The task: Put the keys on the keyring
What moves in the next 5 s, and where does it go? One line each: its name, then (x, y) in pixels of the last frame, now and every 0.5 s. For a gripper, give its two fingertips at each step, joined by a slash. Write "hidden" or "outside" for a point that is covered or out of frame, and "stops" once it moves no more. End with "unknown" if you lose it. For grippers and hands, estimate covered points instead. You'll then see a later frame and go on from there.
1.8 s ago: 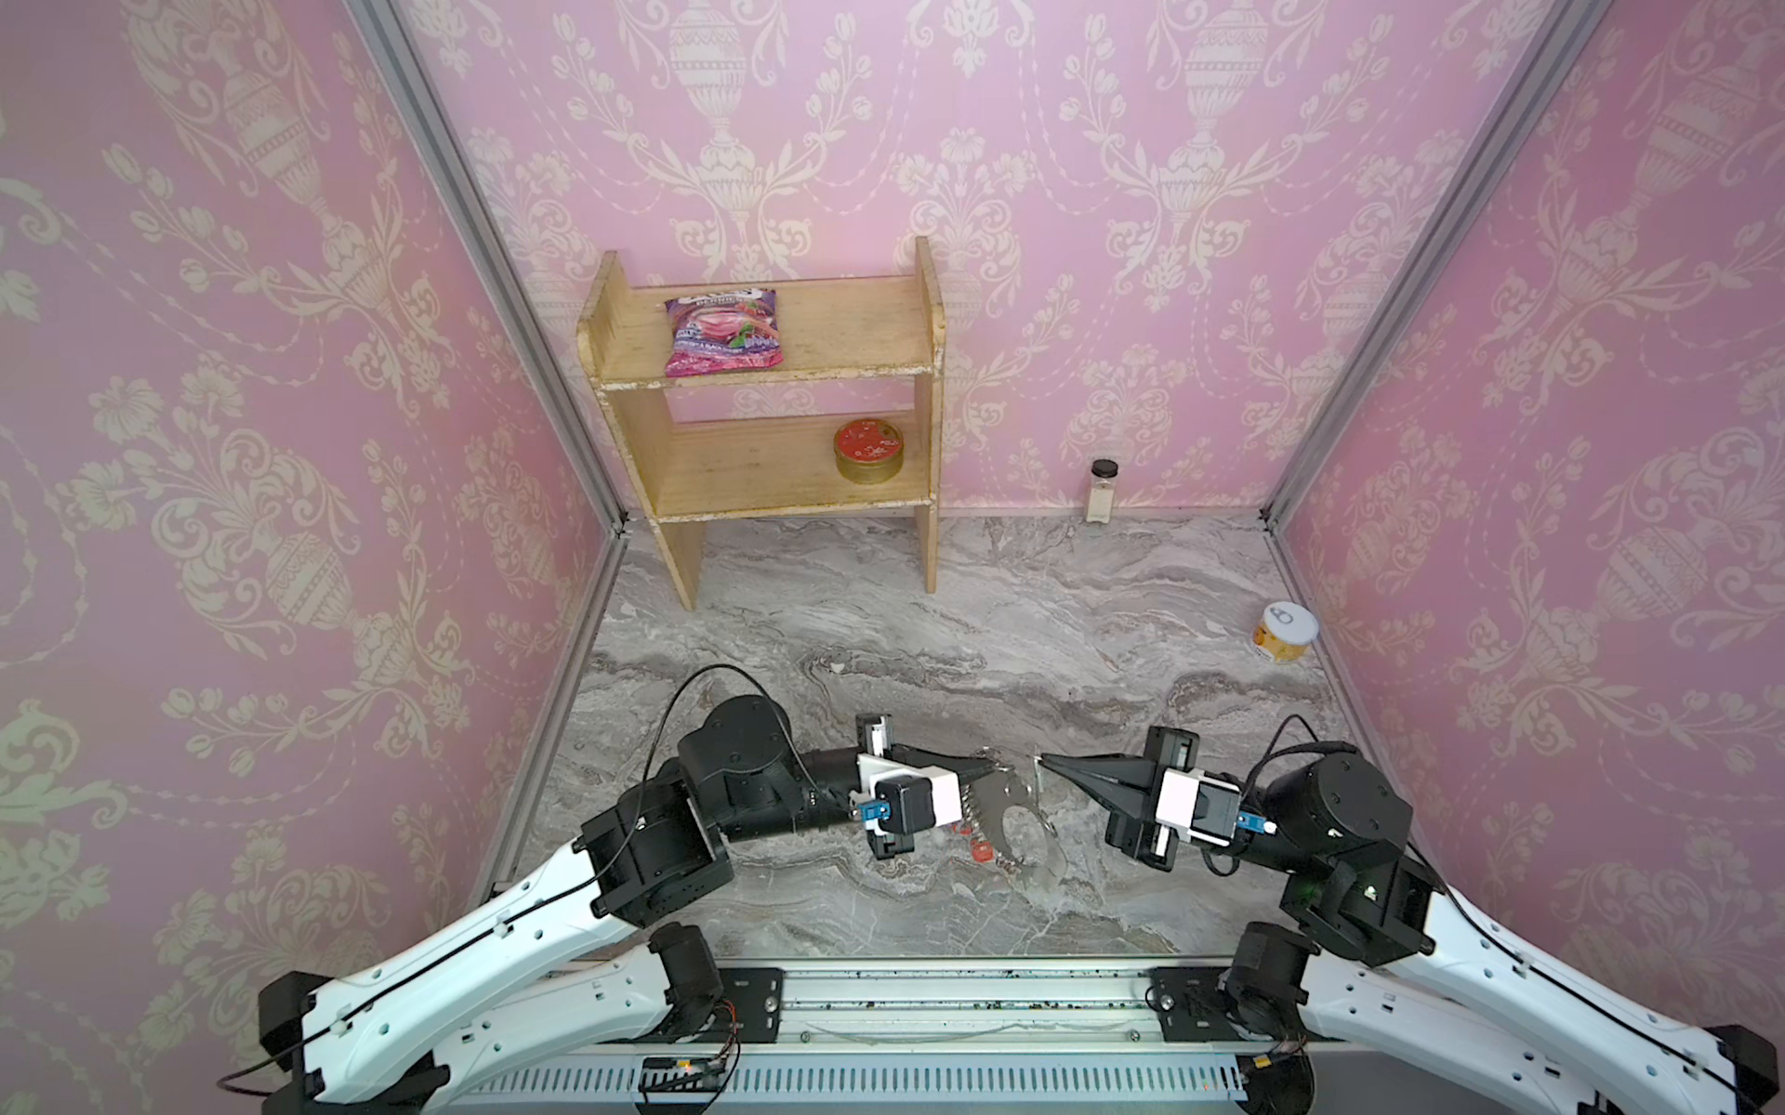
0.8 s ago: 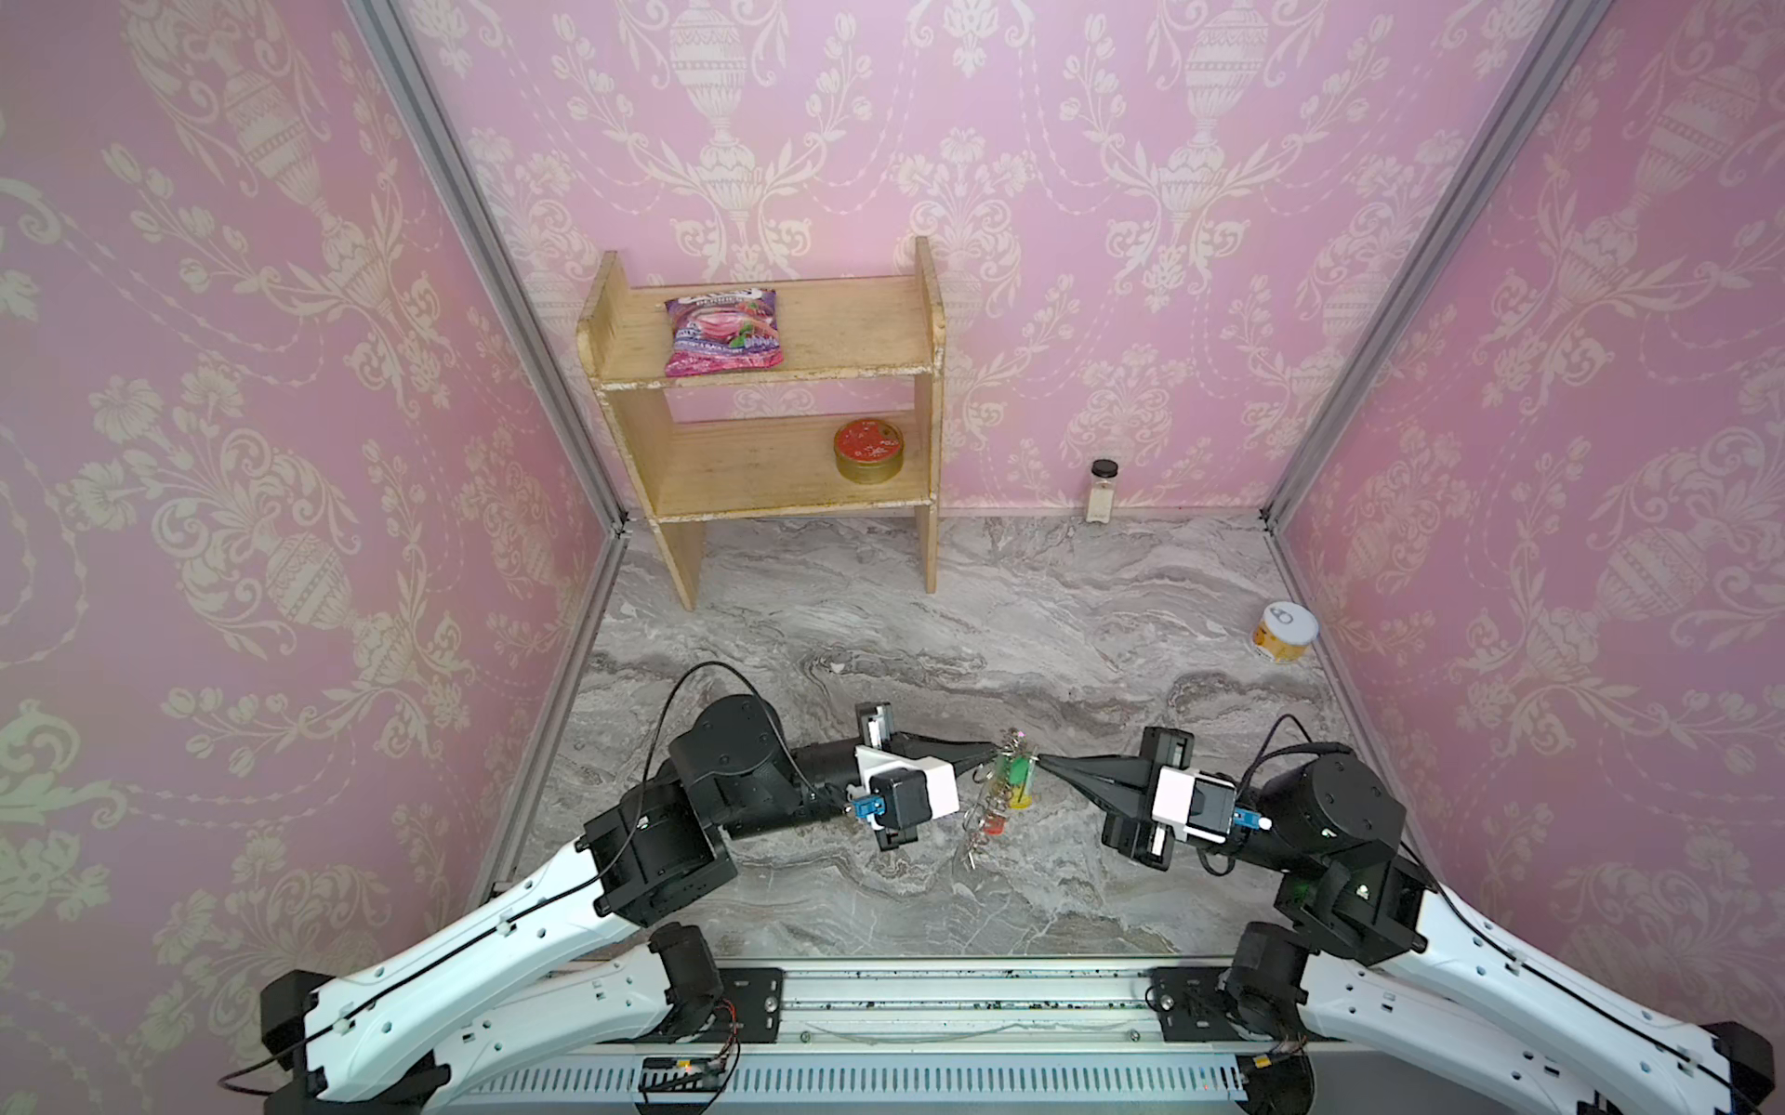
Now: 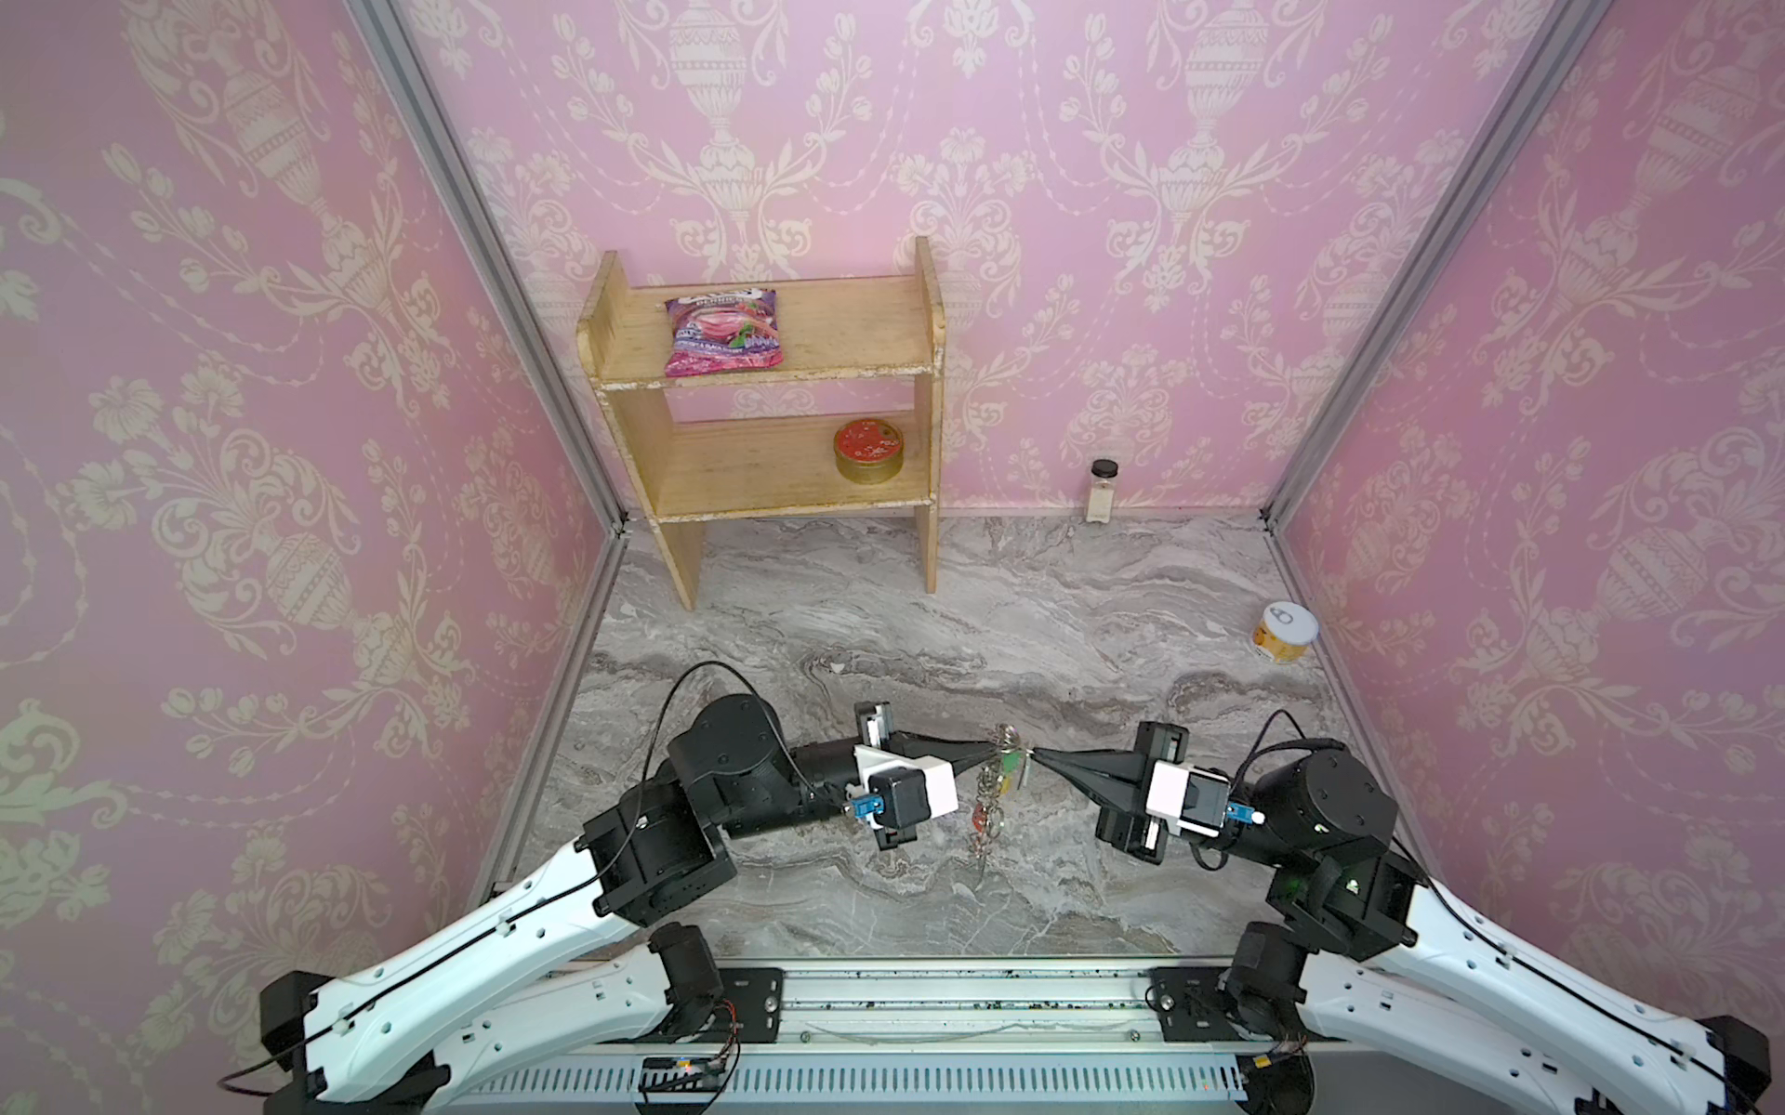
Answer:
metal keyring plate with coloured tags: (993, 794) (998, 806) (1003, 817) (1010, 817) (1010, 815) (1009, 810) (1007, 804) (993, 809) (951, 759) (942, 761) (943, 741)
robot's left gripper: (994, 749)/(994, 750) (994, 750)/(994, 751) (995, 753)/(995, 754) (997, 758)/(997, 759) (1001, 756)/(1001, 757) (1005, 755)/(1005, 756) (1009, 751)/(1009, 752) (1009, 757)/(1009, 758) (950, 702)/(951, 703) (924, 695)/(925, 696) (925, 699)/(926, 700)
robot's right gripper: (1031, 753)/(1031, 753) (1029, 756)/(1029, 755) (1027, 757)/(1027, 757) (1027, 762)/(1027, 761) (1027, 764)/(1027, 763) (1027, 766)/(1027, 766) (1026, 769)/(1026, 769) (1024, 764)/(1024, 764) (1043, 719)/(1043, 719) (1011, 753)/(1011, 753) (1049, 762)/(1049, 762)

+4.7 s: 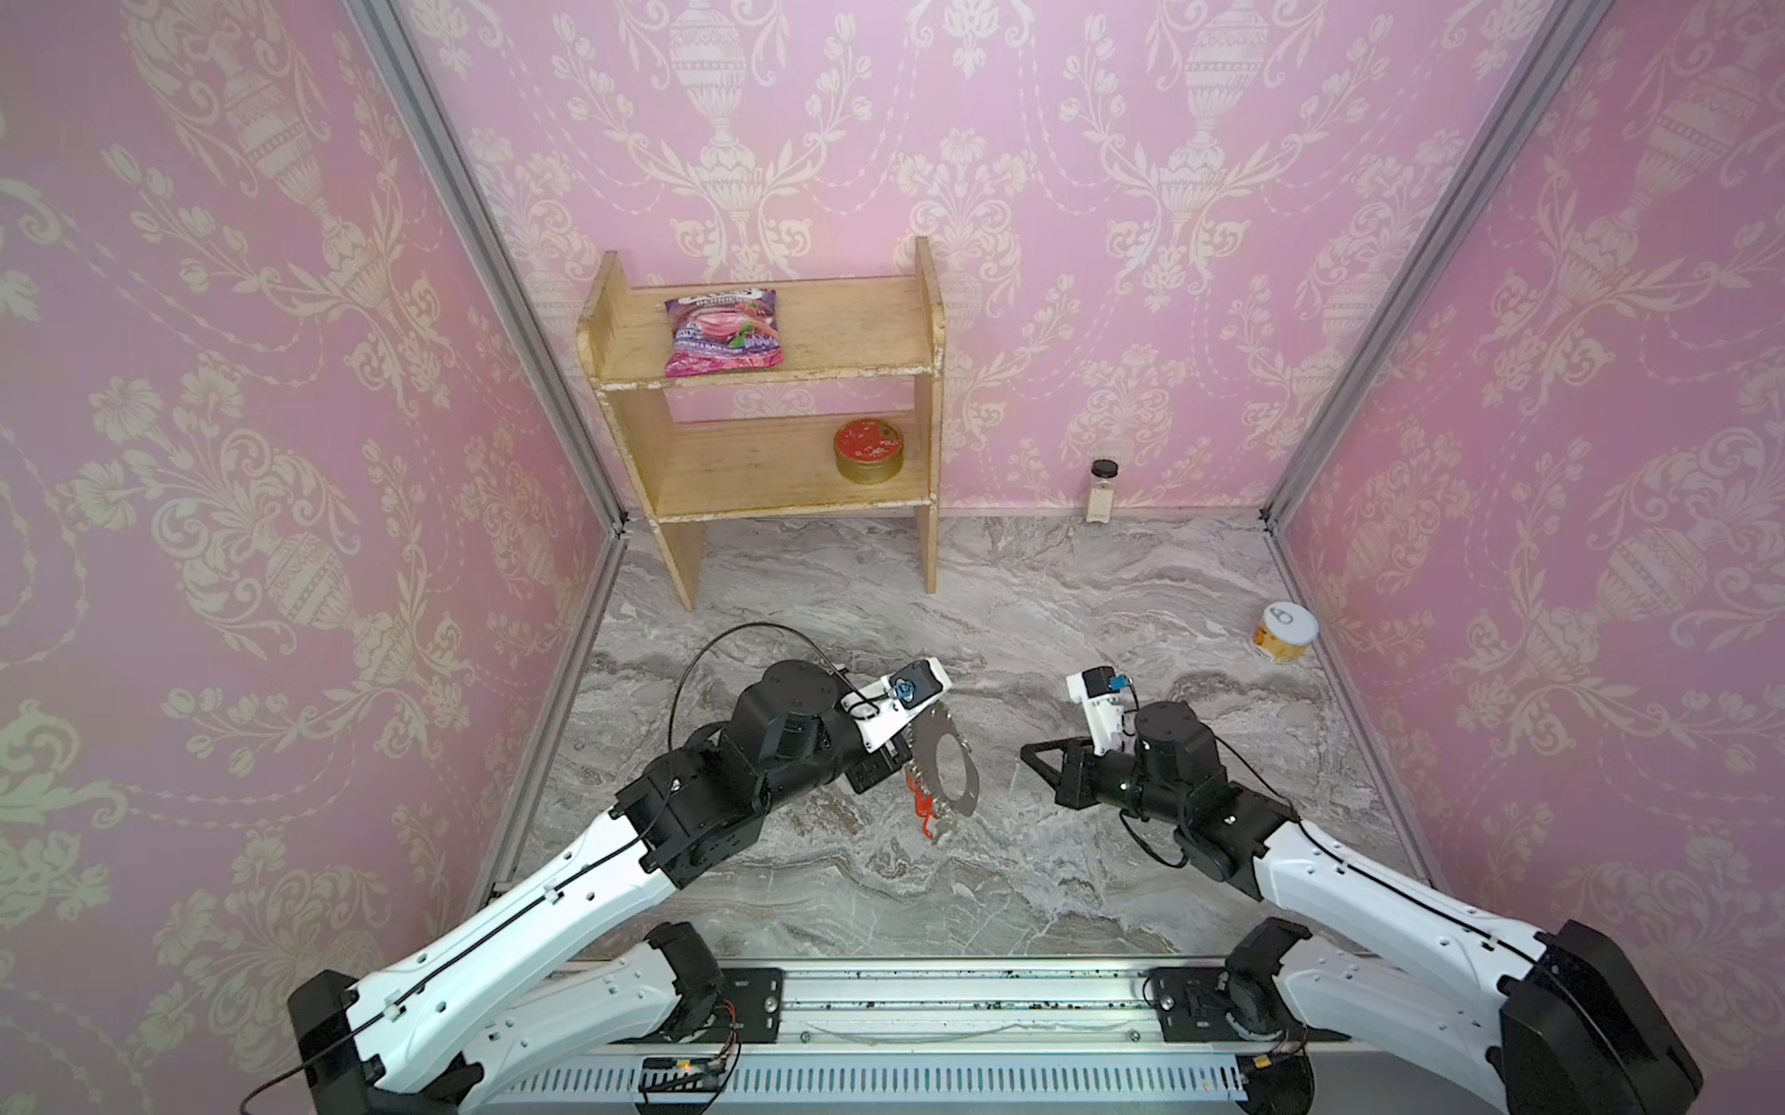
metal keyring plate with coloured tags: (940, 764) (942, 750) (939, 764) (938, 748) (940, 752) (939, 761) (938, 761) (963, 751) (1009, 799) (1010, 779) (1019, 796)
key with mint tag: hidden (1047, 792) (1061, 801) (1074, 806) hidden hidden (1052, 744) (1041, 752) (1061, 768) (1047, 756) (1034, 758)
robot's left gripper: (920, 696)/(921, 697) (928, 702)/(929, 703) (930, 709)/(931, 710) (930, 709)/(930, 710) (927, 709)/(928, 710) (927, 709)/(927, 710) (928, 711)/(928, 711) (963, 699)/(964, 699) (1004, 718)/(1005, 719) (1008, 730)/(1008, 731) (1008, 733)/(1008, 734)
robot's right gripper: (1022, 751)/(1022, 751) (1044, 781)/(1044, 781) (1054, 798)/(1063, 803) (1066, 796)/(1085, 804) (1057, 810)/(1072, 814) (1059, 809)/(1063, 810) (1051, 756)/(1051, 756) (1054, 732)/(1054, 732) (1064, 745)/(1064, 745) (1052, 733)/(1052, 733) (1035, 741)/(1035, 741)

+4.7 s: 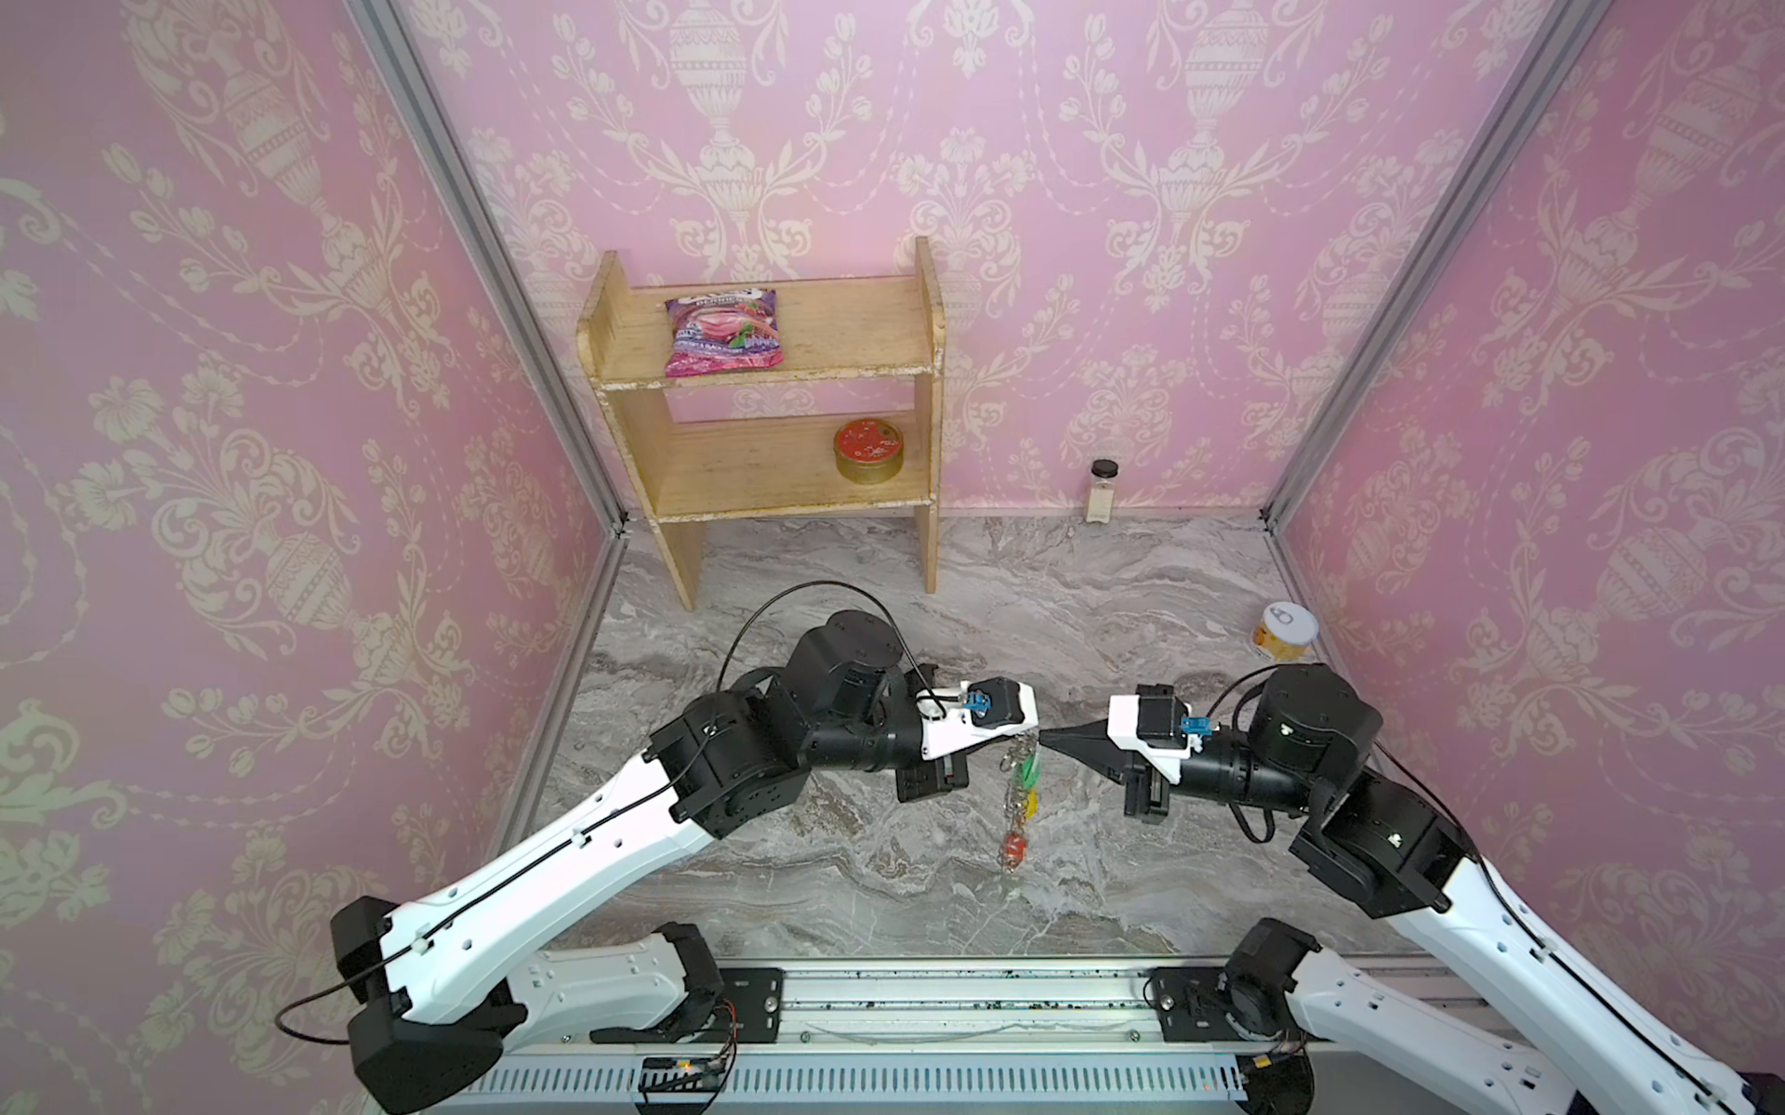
robot's right gripper: (1040, 737)/(1040, 737) (1035, 741)/(1035, 741) (1037, 739)/(1037, 739) (1035, 742)/(1035, 742) (1032, 742)/(1032, 742) (1025, 741)/(1025, 741) (1025, 741)/(1025, 741) (1024, 743)/(1024, 743) (1017, 746)/(1017, 746) (1015, 765)/(1015, 764) (1014, 765)/(1014, 765)

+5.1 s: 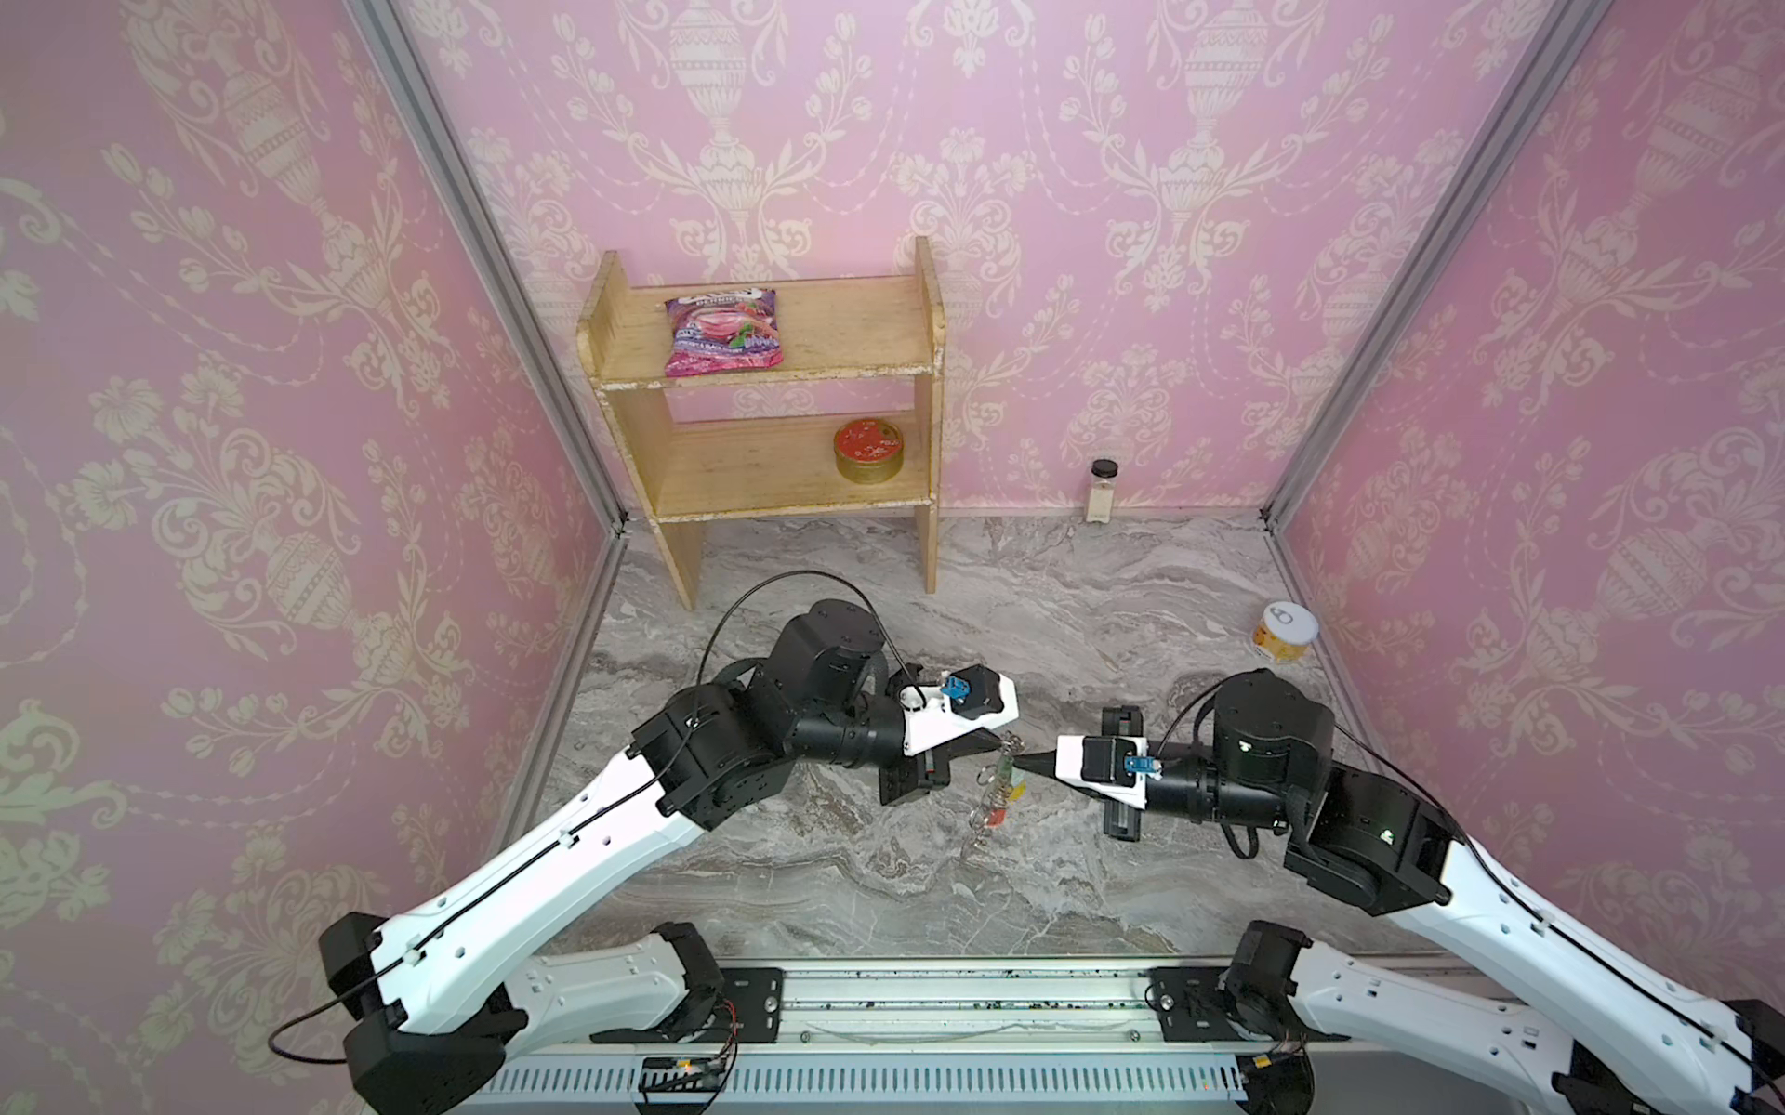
robot's left gripper: (995, 742)/(995, 743) (992, 723)/(993, 724) (990, 734)/(990, 735) (991, 723)/(991, 725) (990, 721)/(991, 723) (991, 721)/(991, 722) (988, 720)/(989, 721) (989, 721)/(989, 723) (990, 723)/(990, 724) (981, 696)/(993, 749) (992, 693)/(1007, 747)
robot's right gripper: (1015, 764)/(1015, 764) (1020, 784)/(1022, 762) (1055, 746)/(1067, 705) (1037, 724)/(1040, 696) (1010, 747)/(1011, 720) (1004, 740)/(1005, 720) (1003, 733)/(1005, 723) (1004, 725)/(1005, 723) stops

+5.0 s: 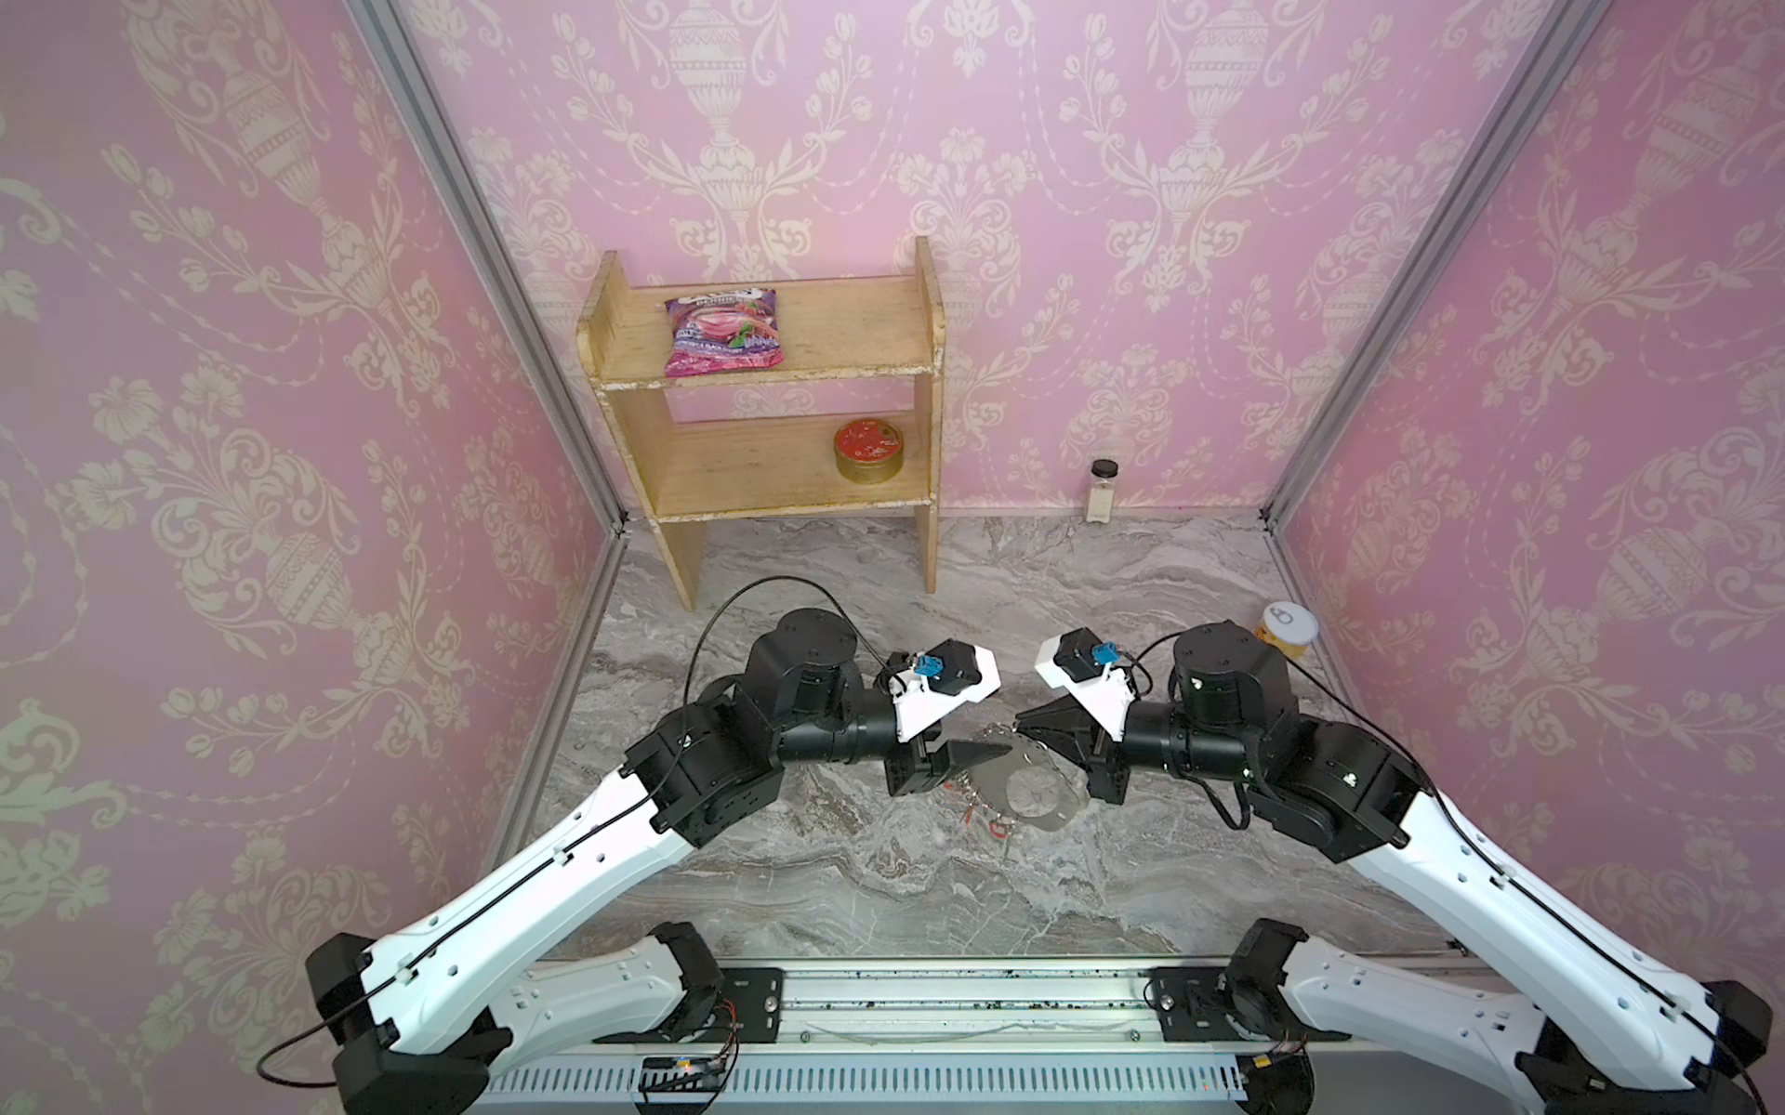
metal keyring plate with coloured tags: (1024, 786) (1026, 786) (1026, 779) (1024, 775) (1016, 786) (1010, 790) (1001, 787) (1005, 796) (1004, 801) (979, 793) (989, 789)
robot's left gripper: (992, 693)/(1007, 747) (1008, 700)/(1022, 745) (1013, 708)/(1021, 726) (1014, 718)/(1015, 721) (1008, 719)/(1008, 720) (1005, 718)/(1005, 719) (996, 713)/(996, 714) (1006, 726)/(1006, 727) stops

